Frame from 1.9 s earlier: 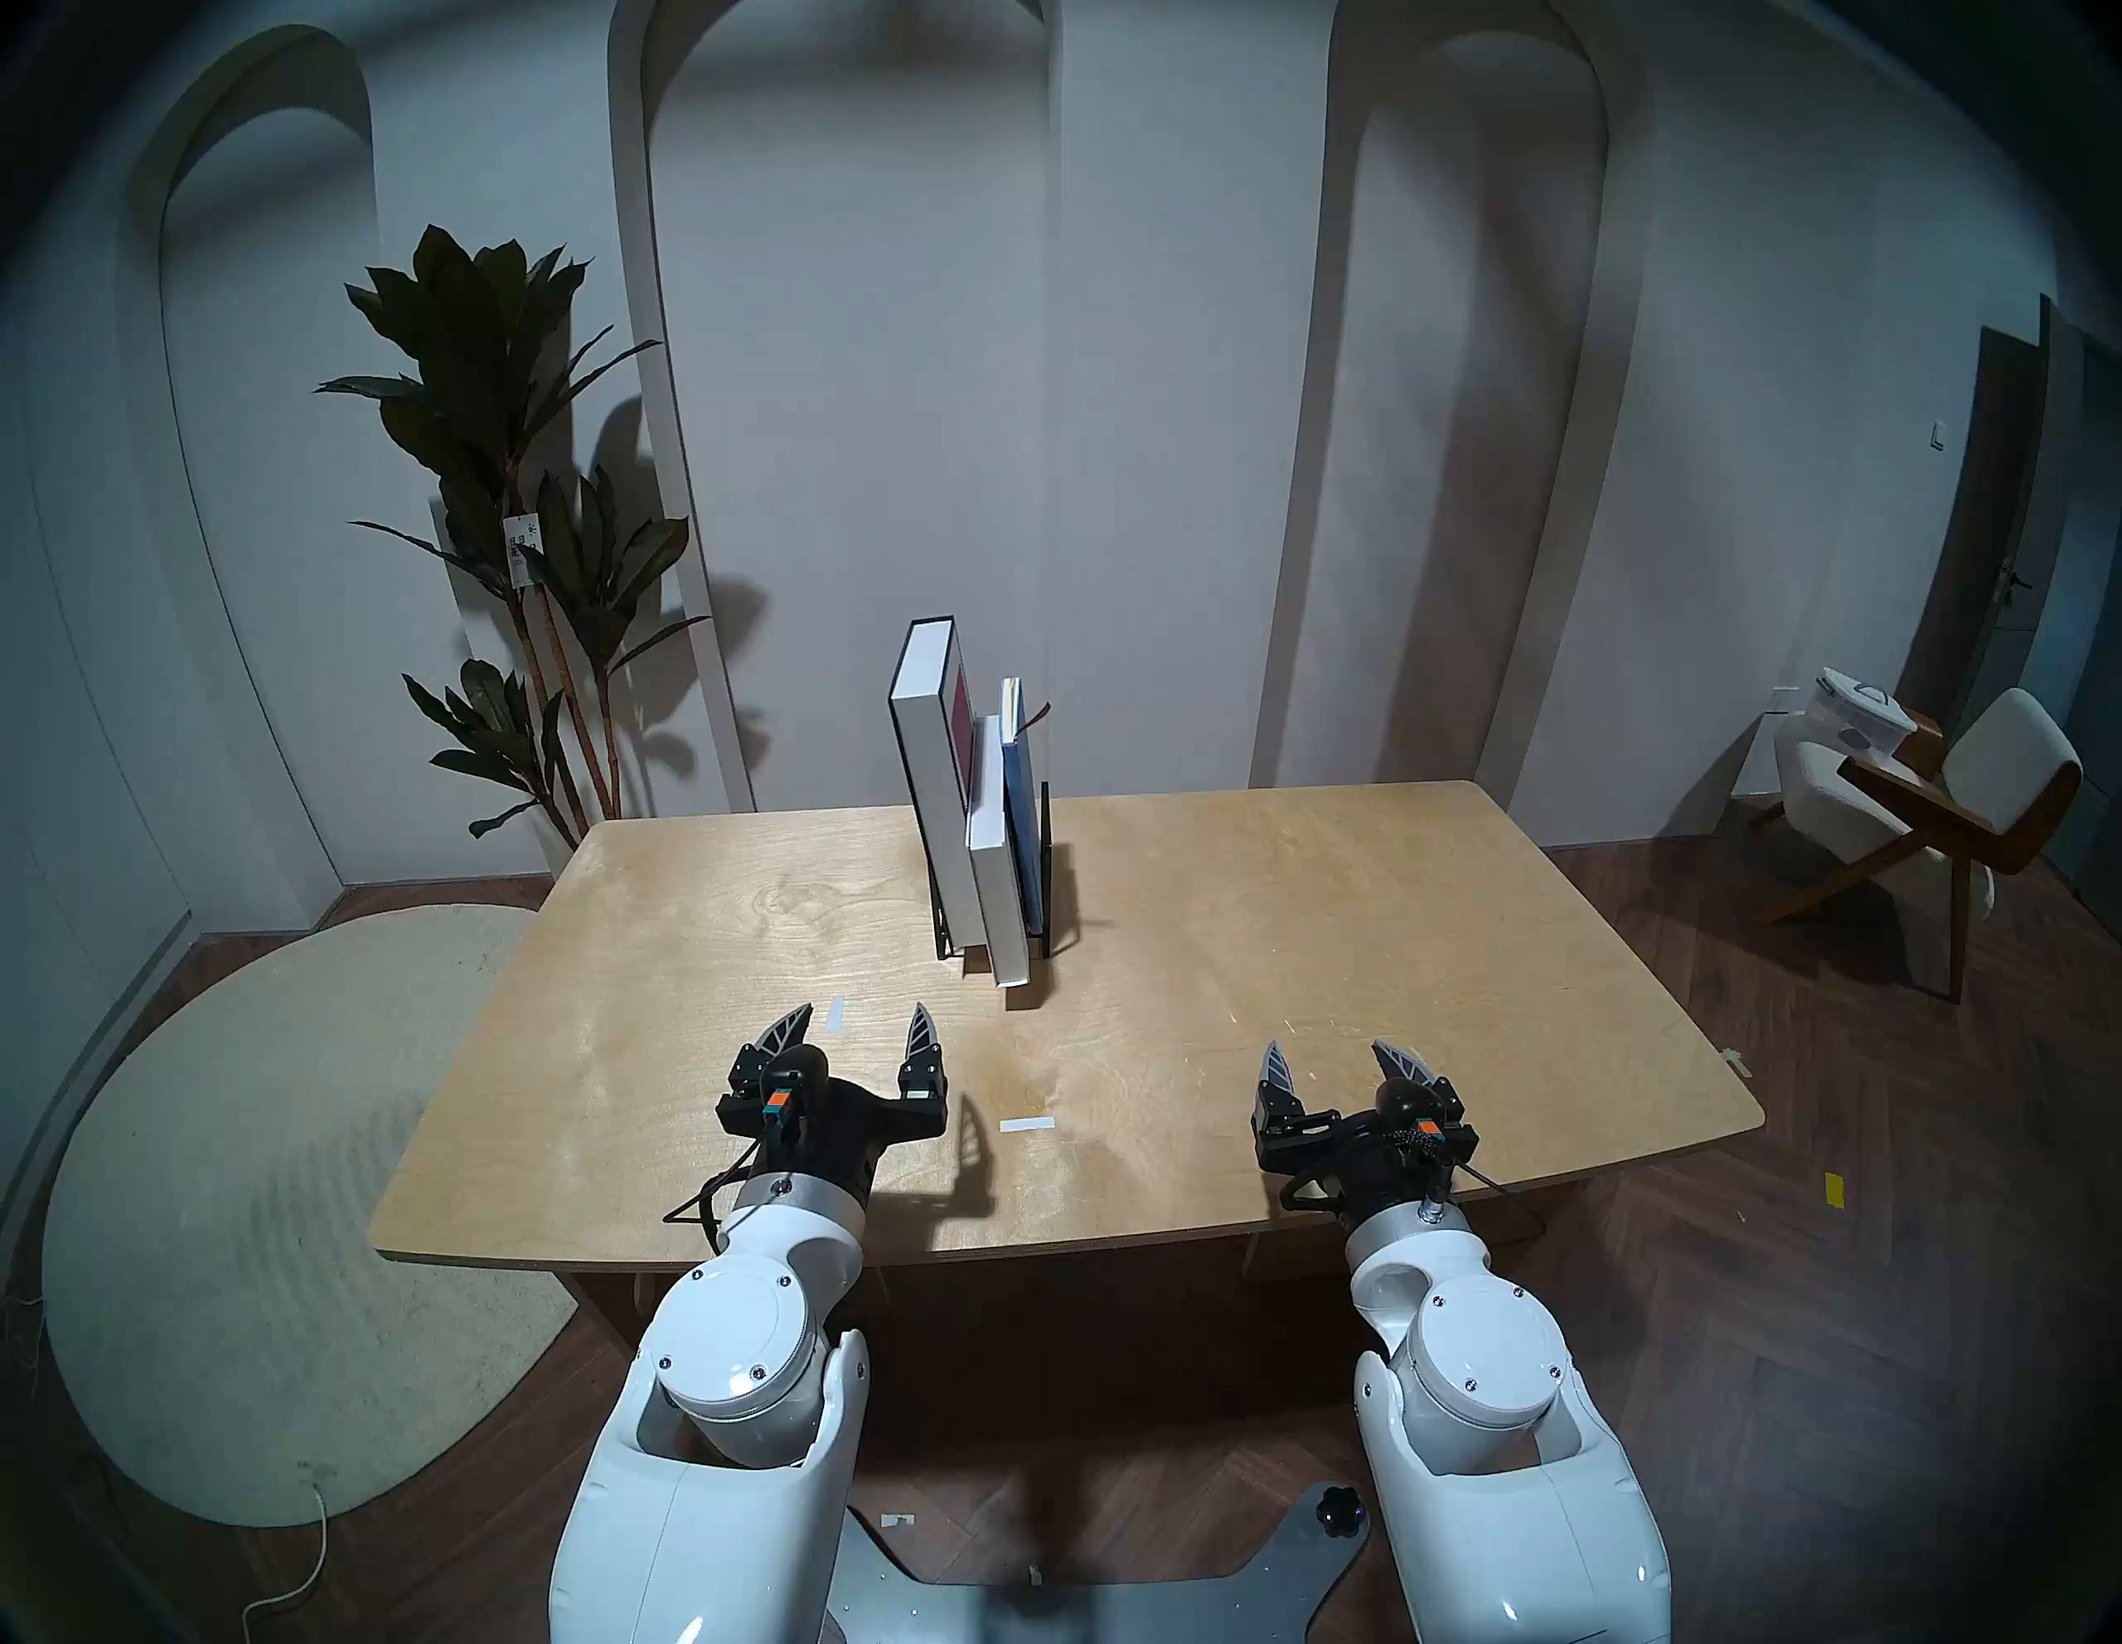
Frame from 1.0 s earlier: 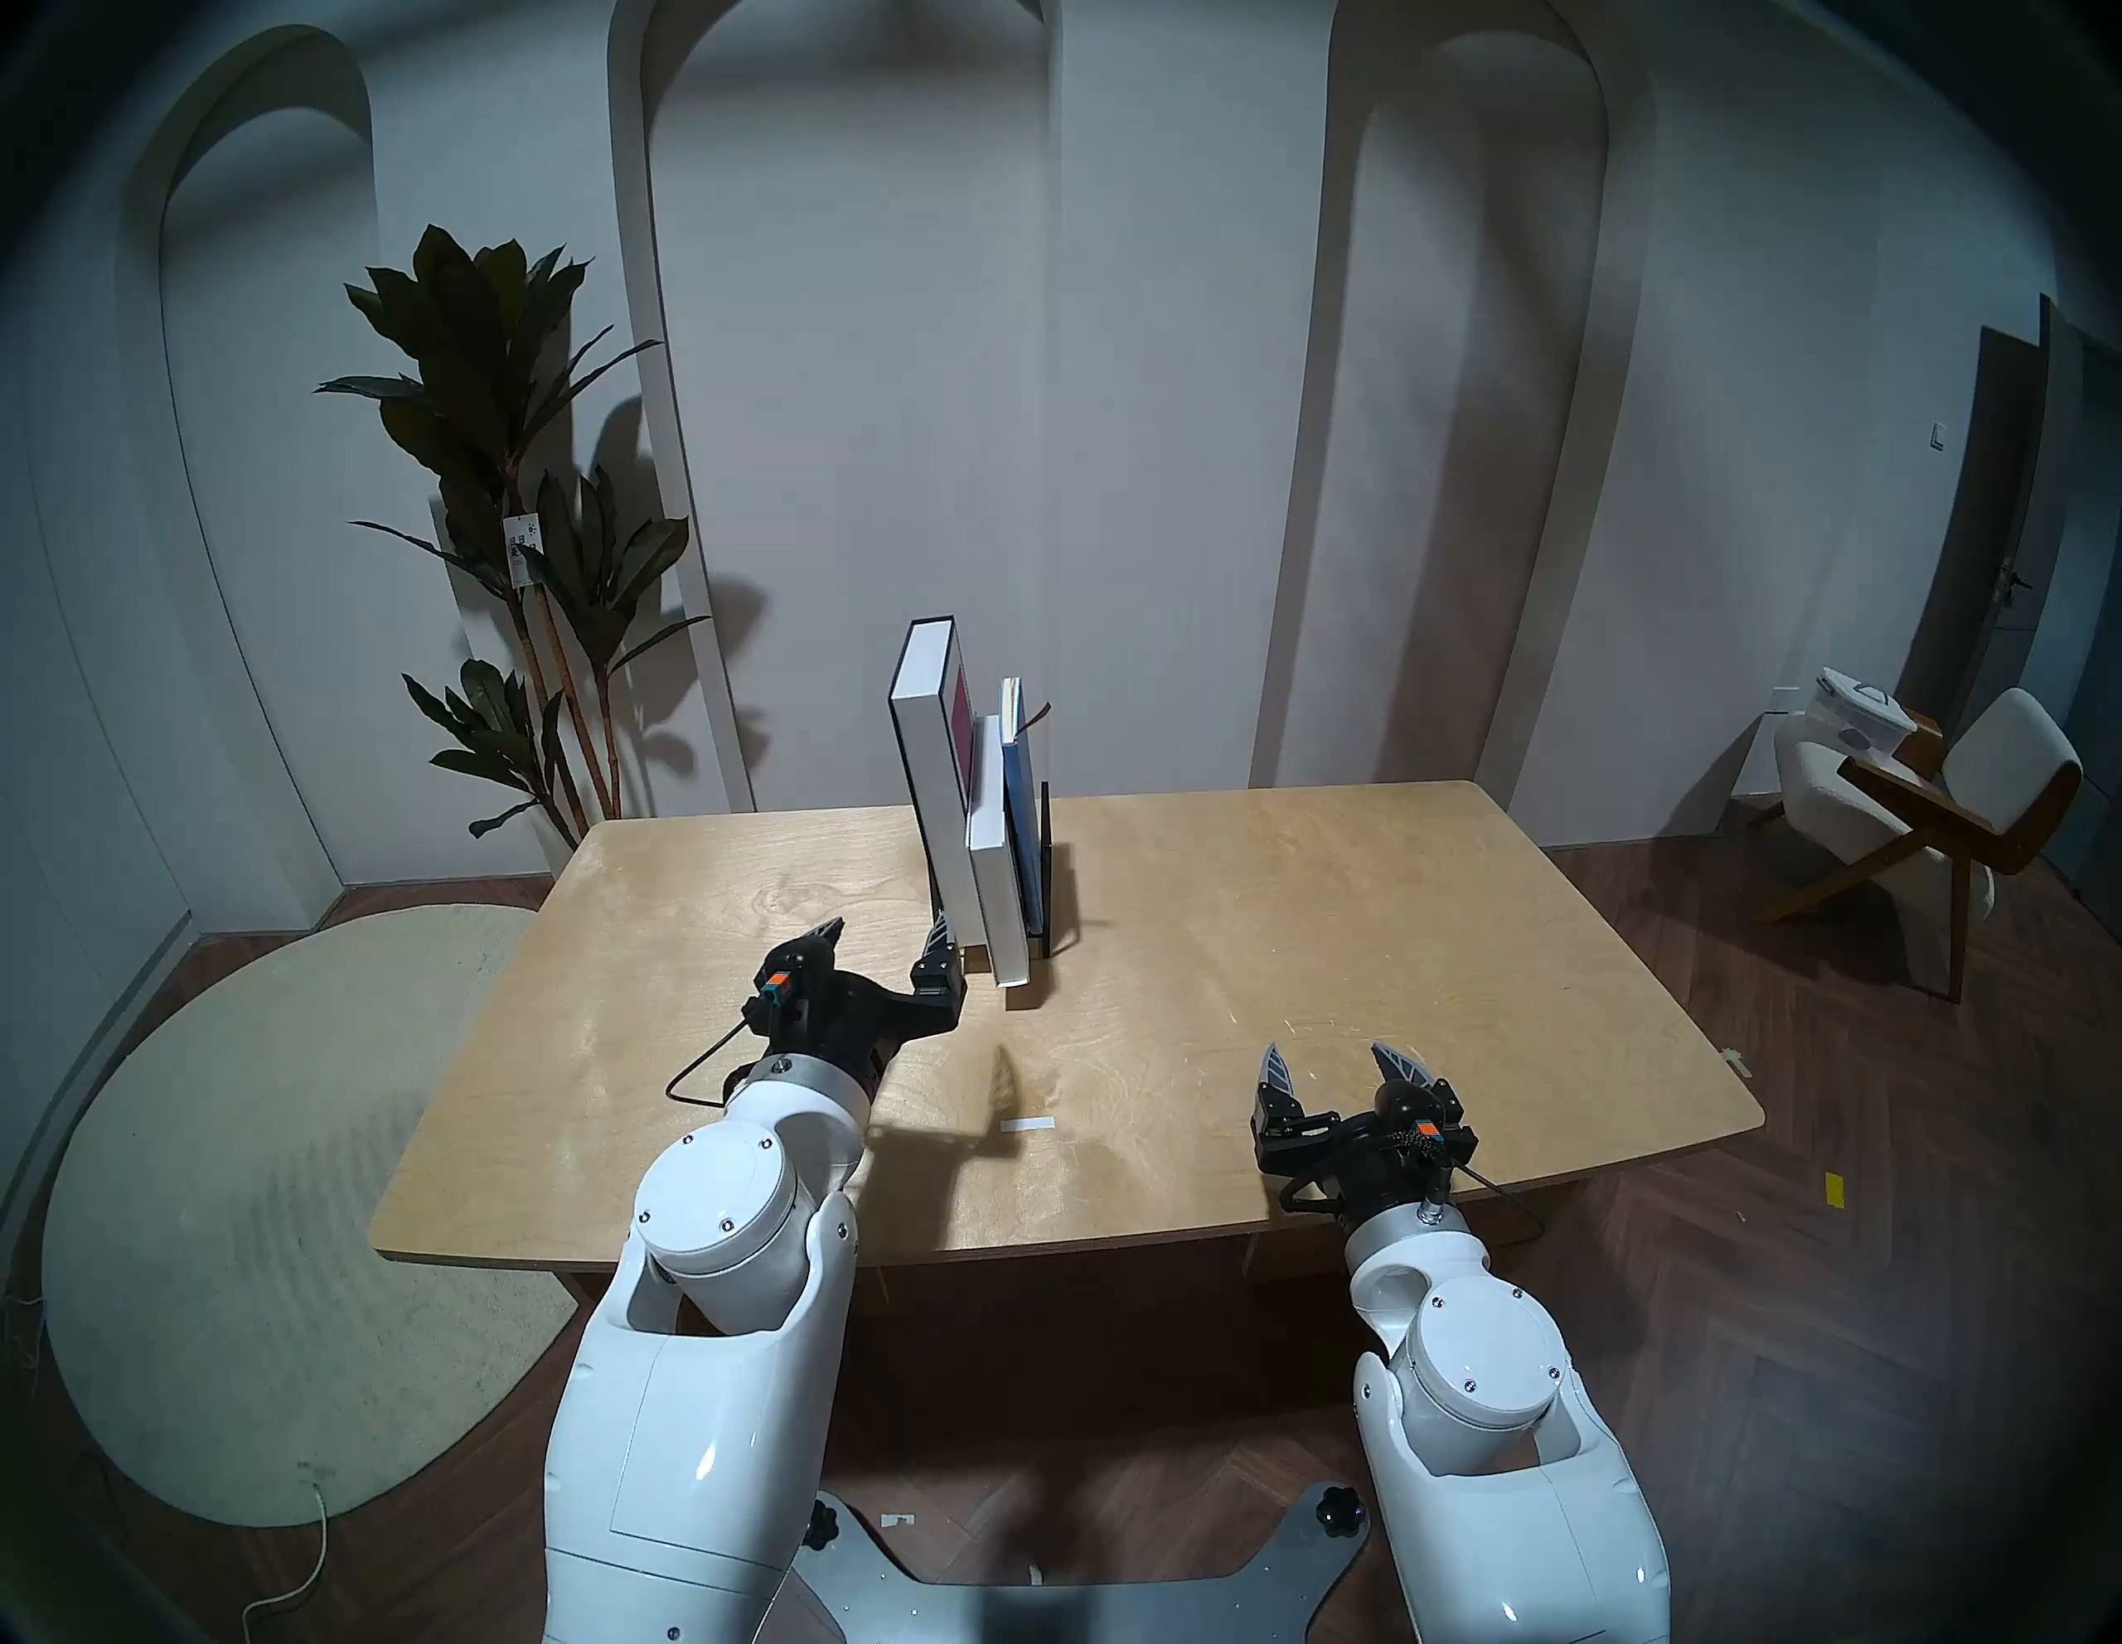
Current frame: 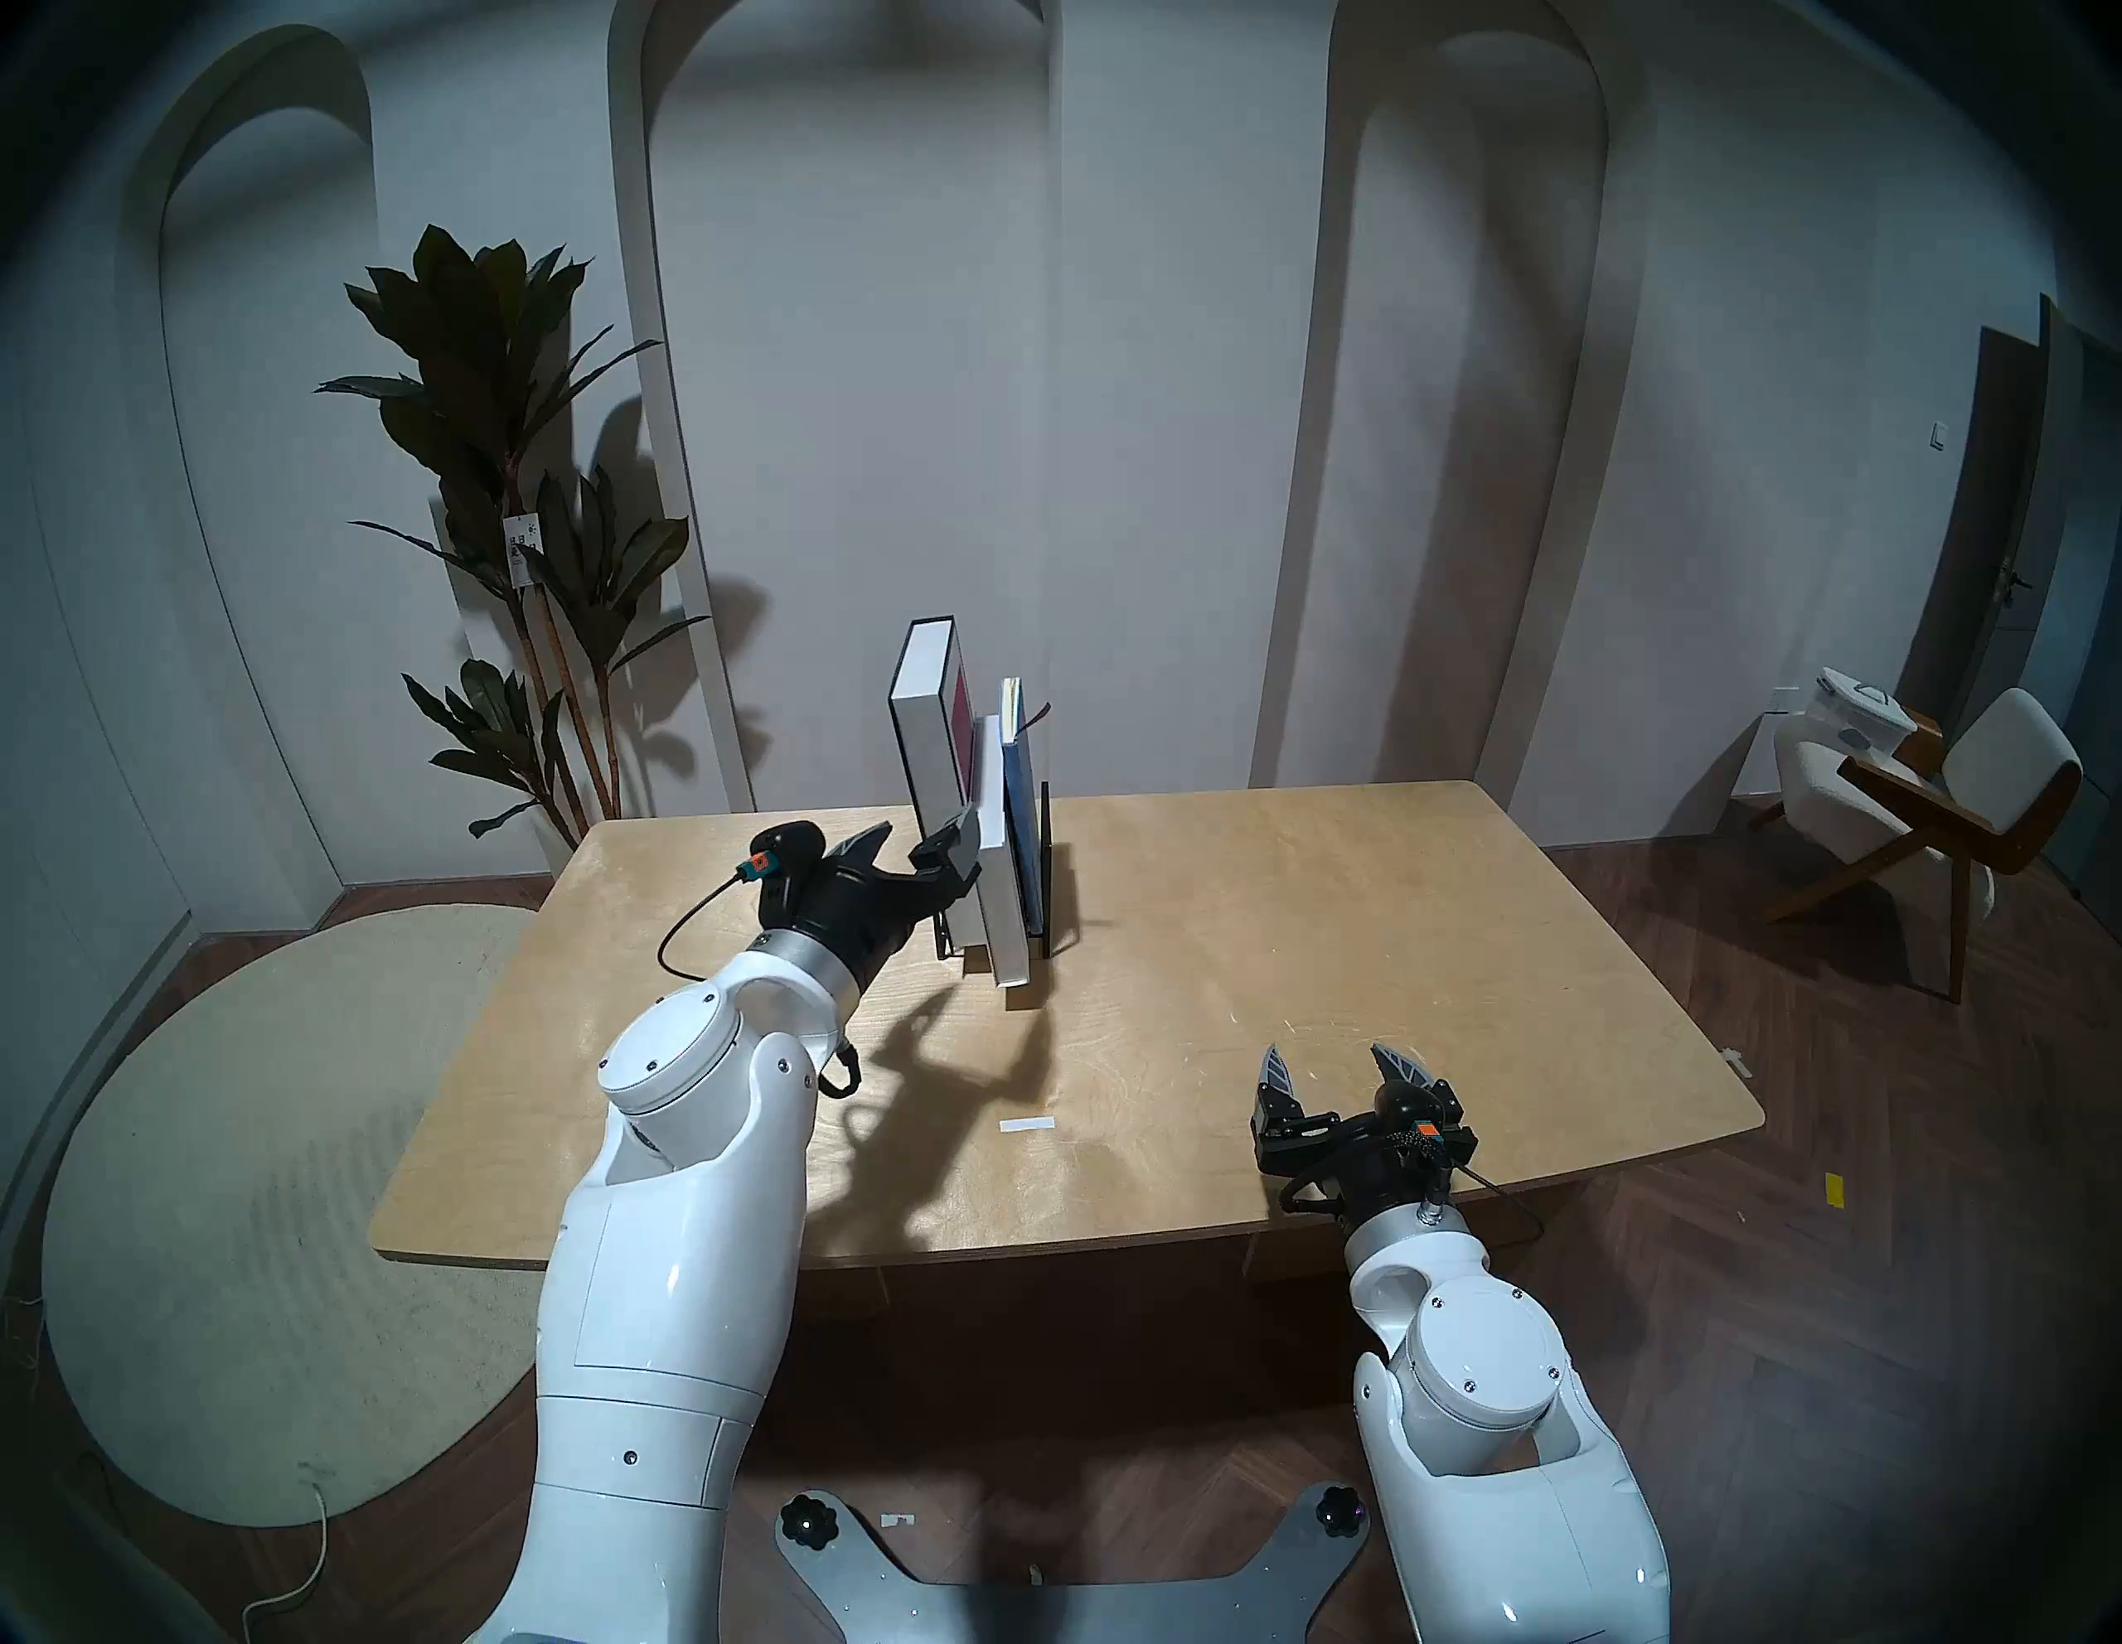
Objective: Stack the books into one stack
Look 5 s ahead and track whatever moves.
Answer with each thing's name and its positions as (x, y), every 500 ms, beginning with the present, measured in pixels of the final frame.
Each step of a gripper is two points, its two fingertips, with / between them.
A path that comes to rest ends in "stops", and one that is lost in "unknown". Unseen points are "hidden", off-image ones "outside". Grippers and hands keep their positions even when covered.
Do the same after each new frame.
black hardcover book: (942, 782) (940, 782) (939, 782) (938, 782) (932, 776) (932, 776) (932, 774) (930, 770) (944, 731) (960, 663) (917, 578)
robot's left gripper: (876, 829)/(956, 811) (913, 809)/(989, 792) (885, 751)/(982, 752) (865, 805)/(959, 807) (835, 786)/(924, 779) (846, 786)/(928, 777) (847, 776)/(923, 765) (860, 728)/(935, 724) (900, 728)/(927, 728) (924, 663)/(954, 667) (874, 573)/(909, 579)

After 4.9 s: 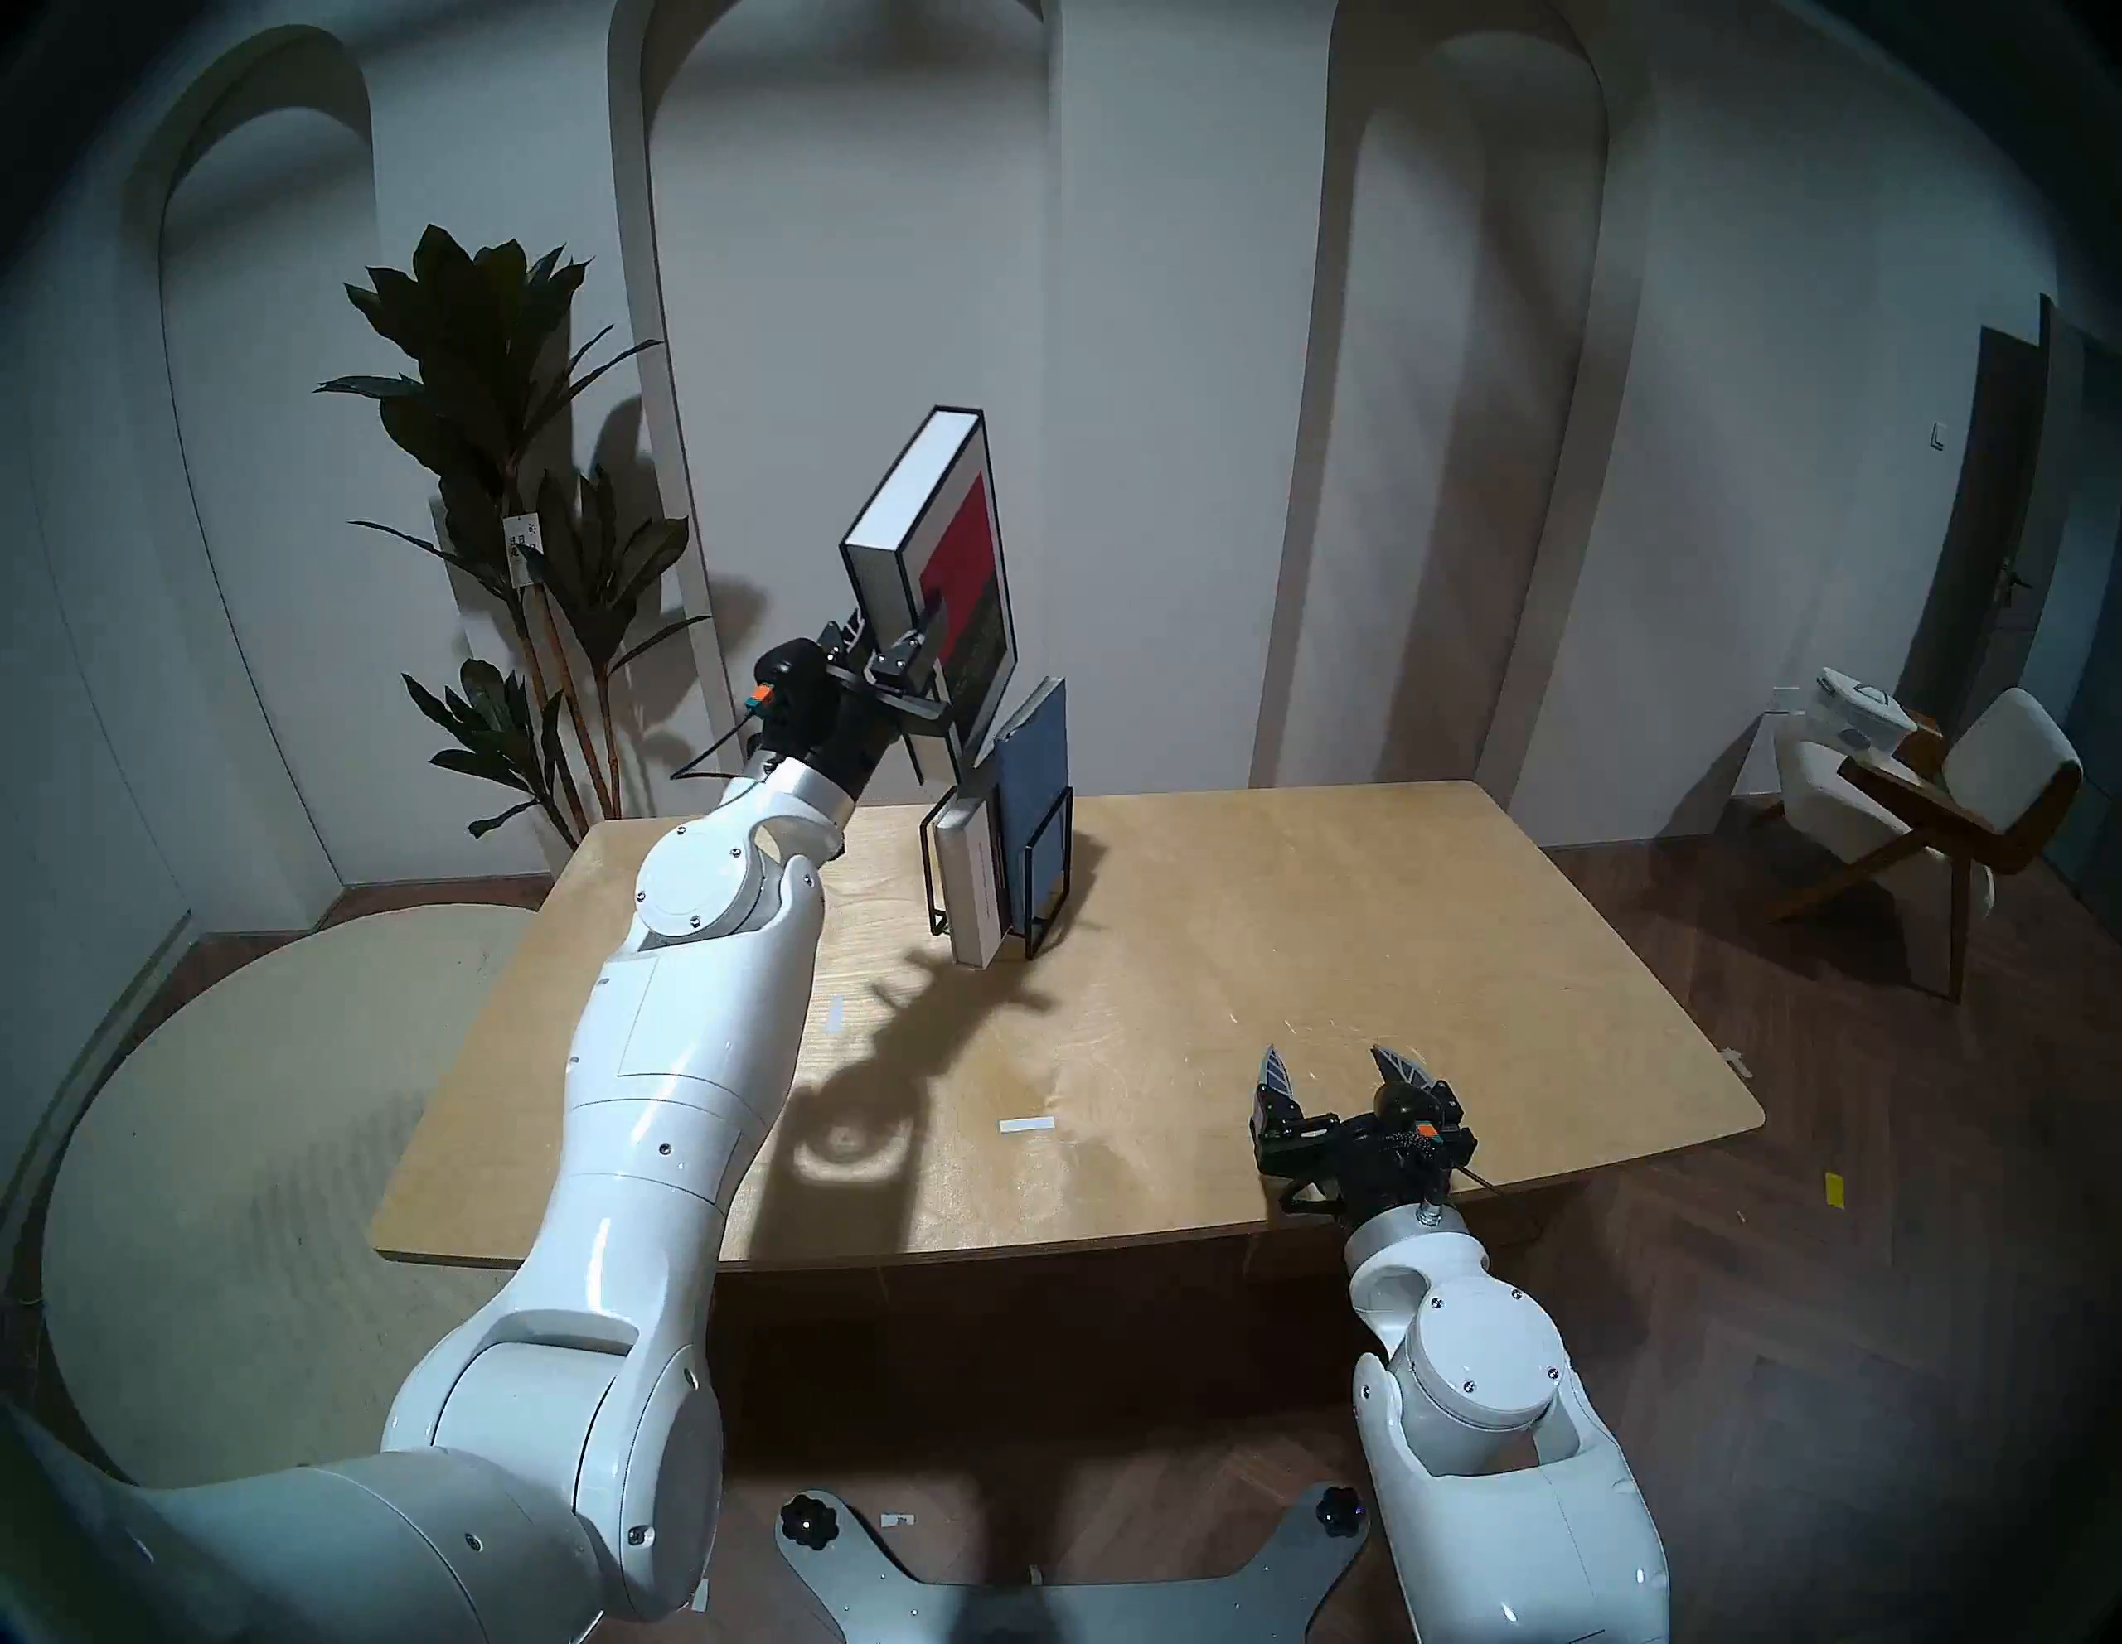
black hardcover book: (938, 597) (831, 502) (729, 490) (688, 658) (725, 885) (752, 998) (763, 1031) (765, 1022) (768, 1013) (782, 1008) (816, 1010)
robot's left gripper: (894, 591)/(928, 598) (790, 516)/(832, 526) (672, 543)/(723, 560) (630, 719)/(675, 743) (720, 930)/(741, 961) (745, 1050)/(749, 1082) (768, 1058)/(763, 1088) (780, 1039)/(744, 1103) (811, 1029)/(760, 1077) (809, 1050)/(753, 1084) (864, 1085)/(809, 1106)

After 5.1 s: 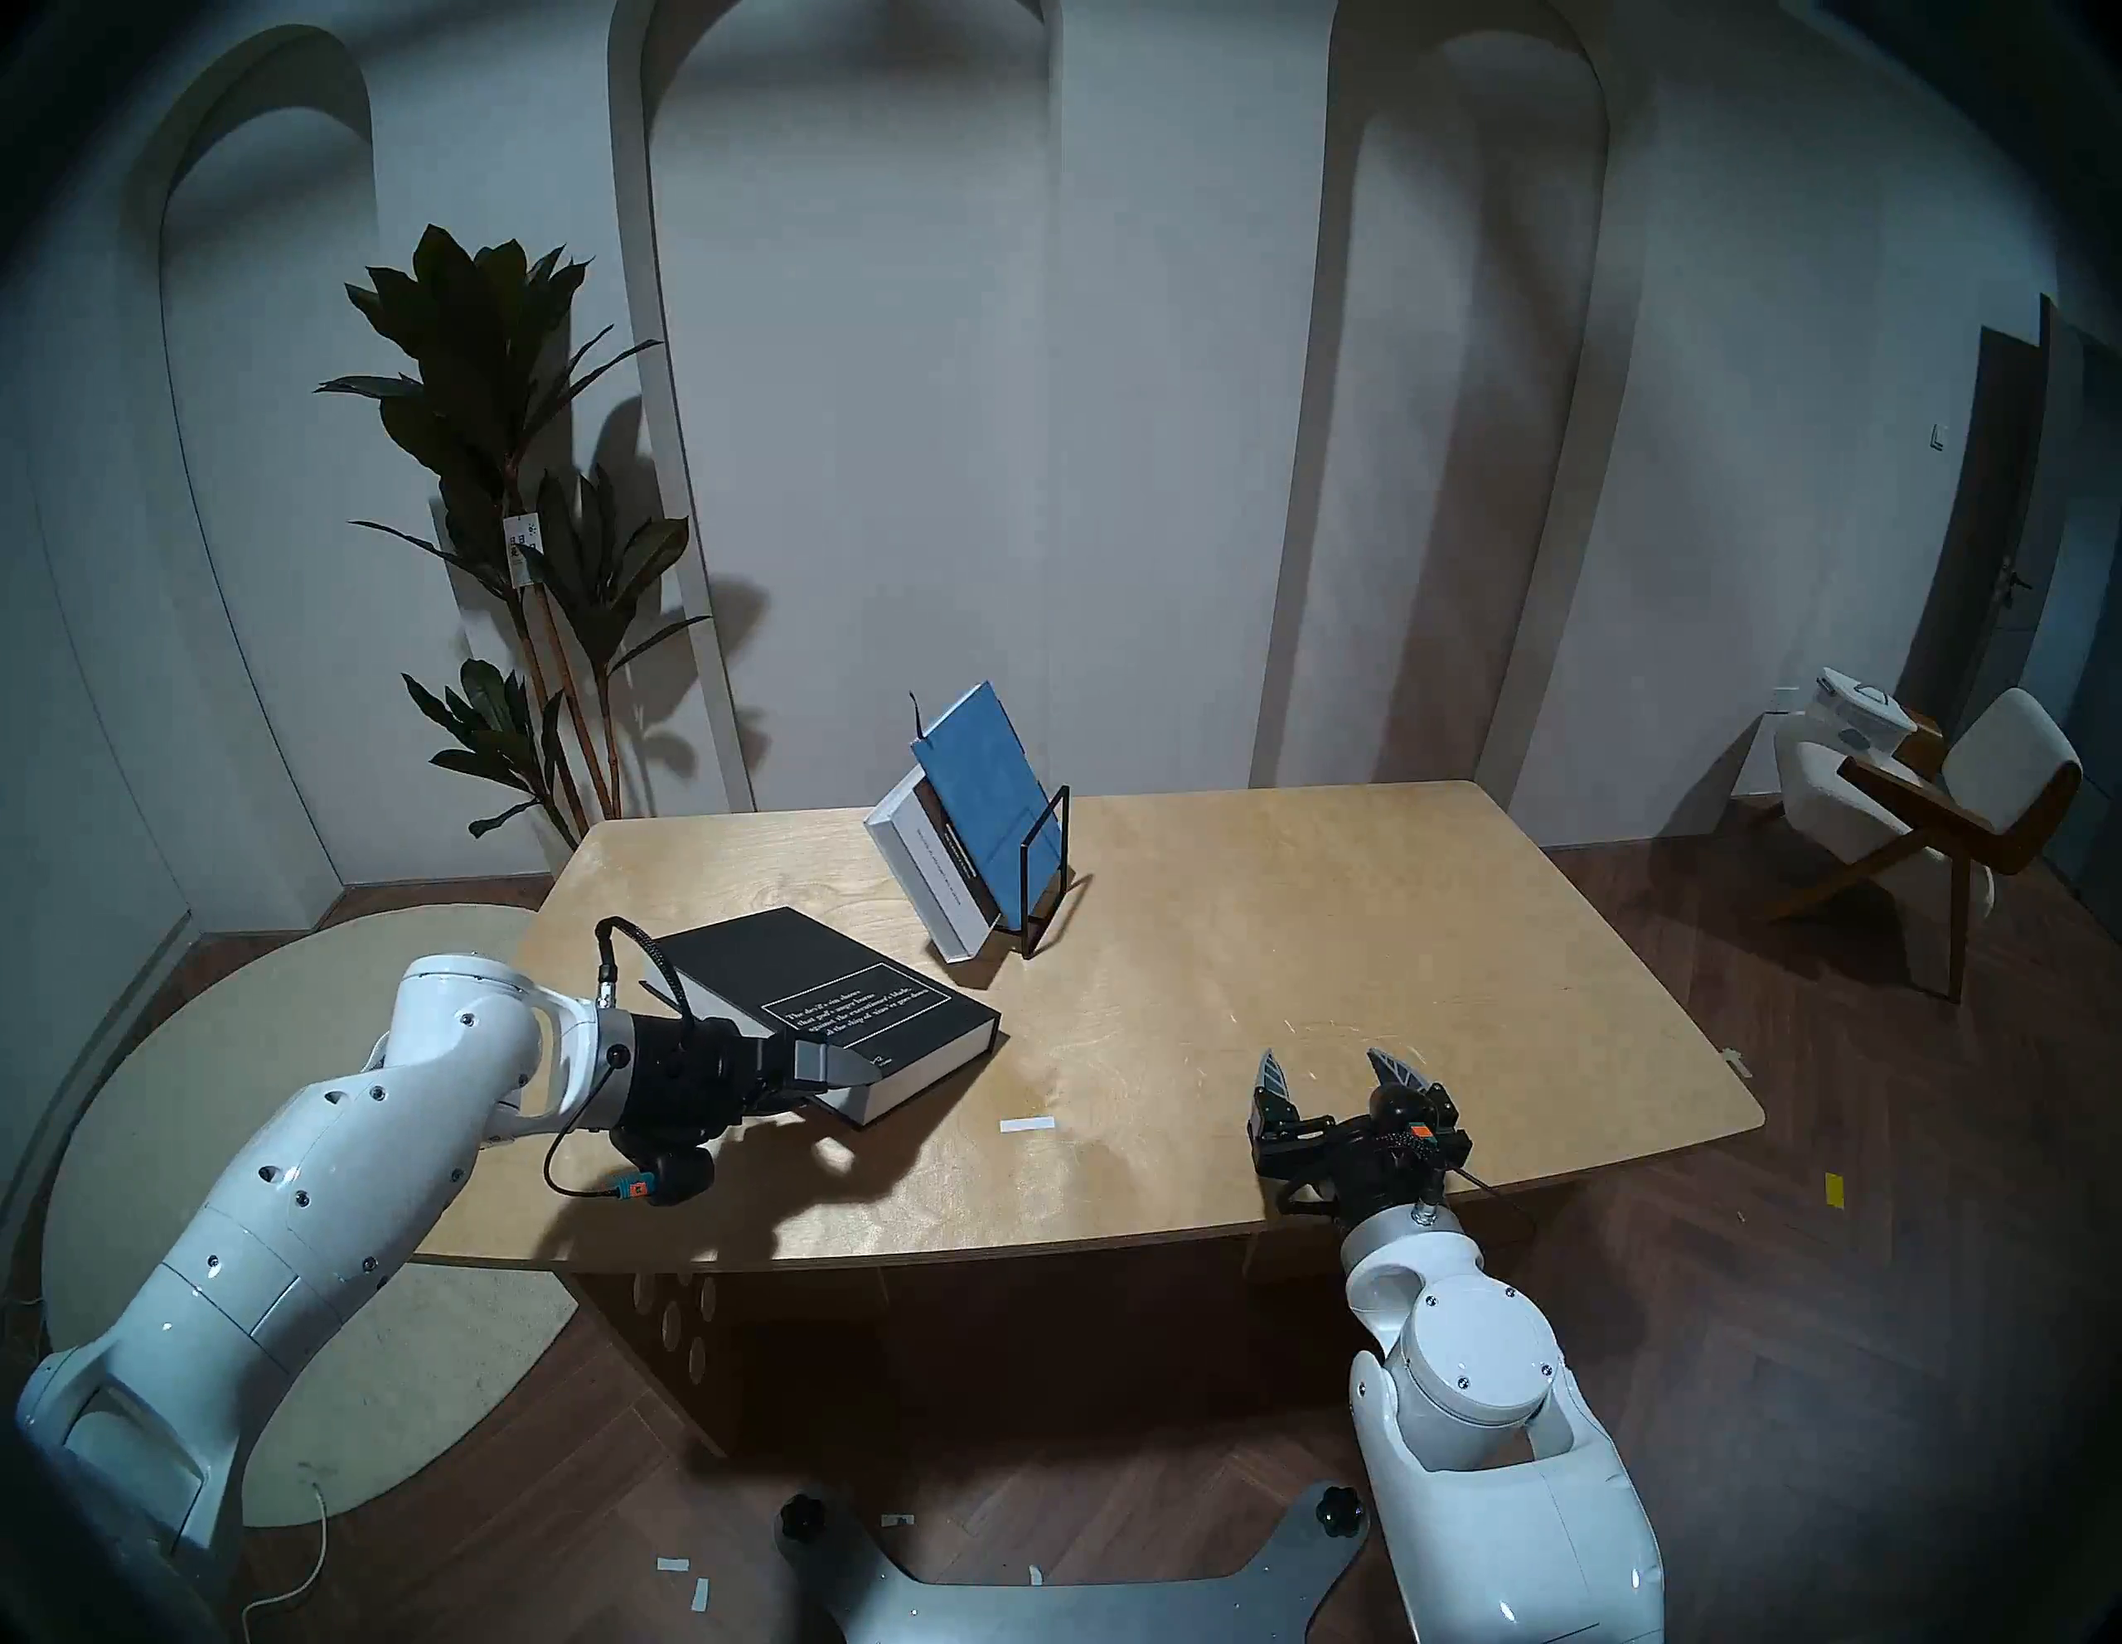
robot's left gripper: (867, 1085)/(813, 1104) (854, 1027)/(801, 1038) (821, 1105)/(769, 1089) (830, 1124)/(793, 1088) (735, 896)/(705, 907) (648, 765)/(676, 817) (571, 750)/(650, 805) (516, 726)/(619, 772) (492, 723)/(603, 762) stops
robot's right gripper: (1356, 1047)/(1260, 1050) (1356, 1048)/(1260, 1050) (1356, 1045)/(1260, 1048) (1358, 1043)/(1262, 1045) (1358, 1044)/(1261, 1046) (1310, 1010)/(1213, 1032) (1207, 951)/(1110, 990) (1117, 930)/(1029, 980) (1035, 910)/(956, 969) (977, 874)/(905, 937) (947, 848)/(882, 911)

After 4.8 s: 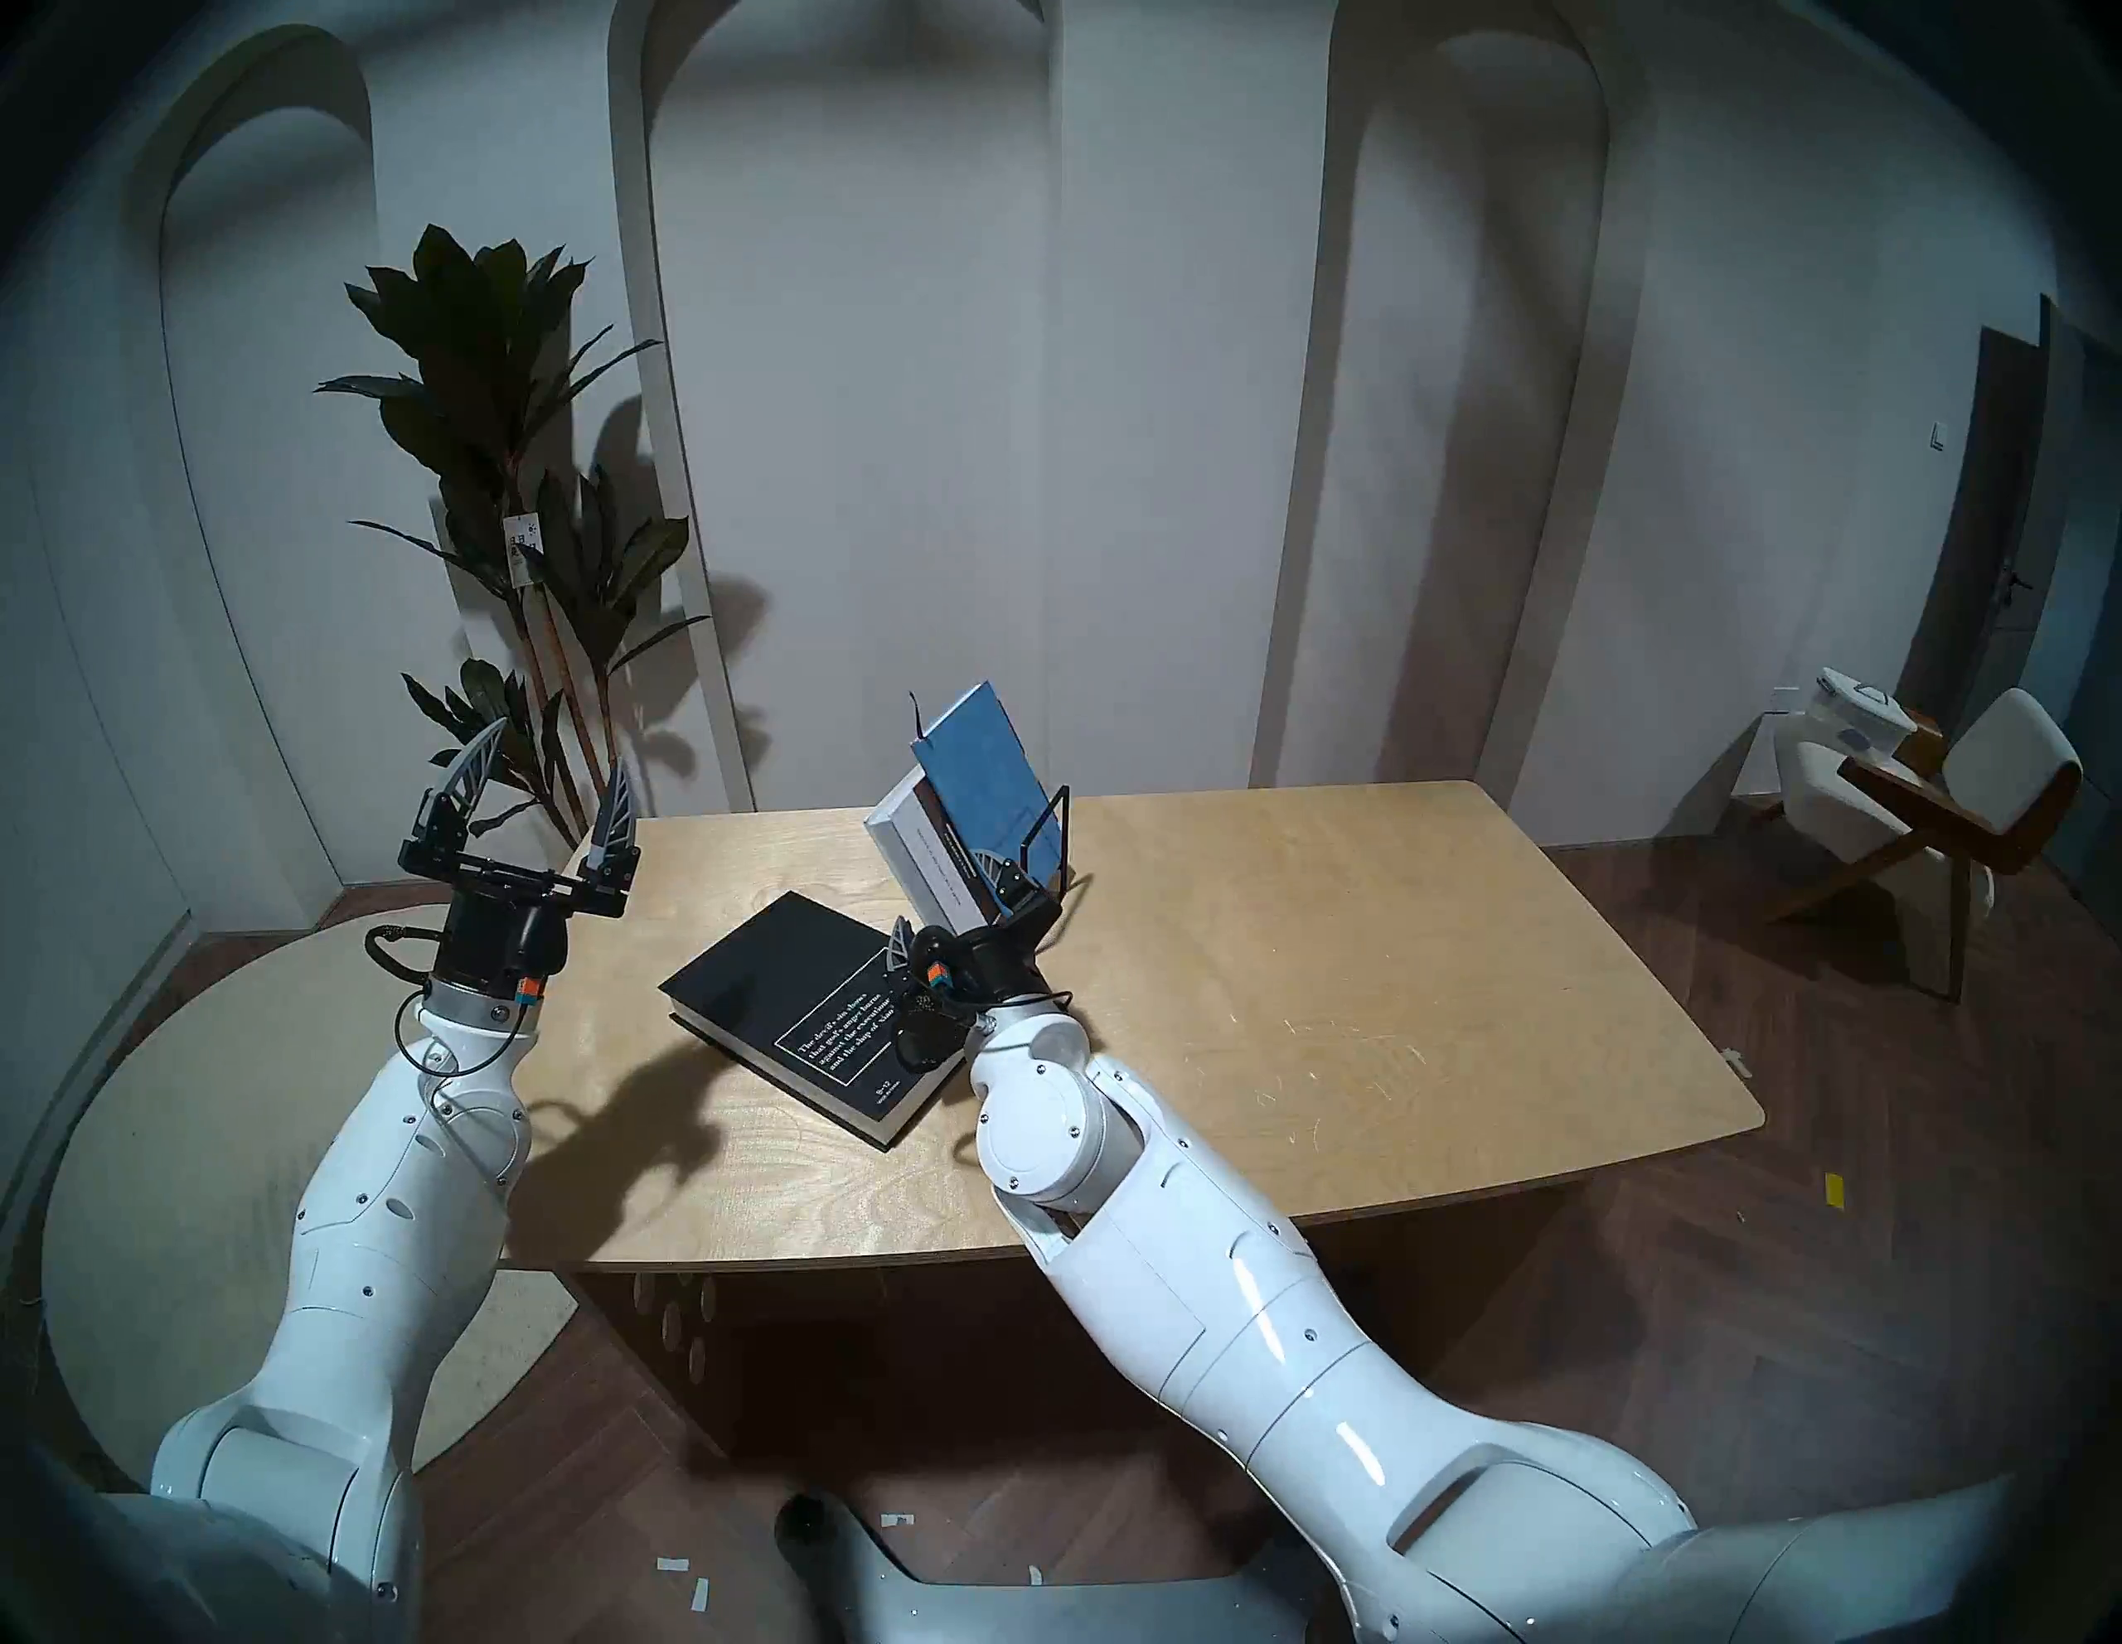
brown and white book: (938, 858) (938, 858) (942, 851) (951, 833) (958, 814) (956, 745) (953, 675) (936, 610) (856, 583) (796, 624) (810, 708)
blue book: (991, 809) (991, 809) (991, 805) (991, 796) (993, 789) (1014, 789) (1034, 789) (1043, 791) (1013, 799) stops
black wire book rack: (998, 885) (998, 885) (998, 881) (998, 870) (999, 862) (1014, 862) (1029, 862) stops
robot's right gripper: (957, 856)/(889, 920) (937, 837)/(874, 900) (942, 842)/(883, 903) (947, 856)/(932, 871) (960, 844)/(944, 856) (959, 779)/(944, 790) (948, 730)/(933, 741) (915, 682)/(898, 692) (829, 659)/(811, 670) (788, 718)/(771, 732) (797, 794)/(783, 809)

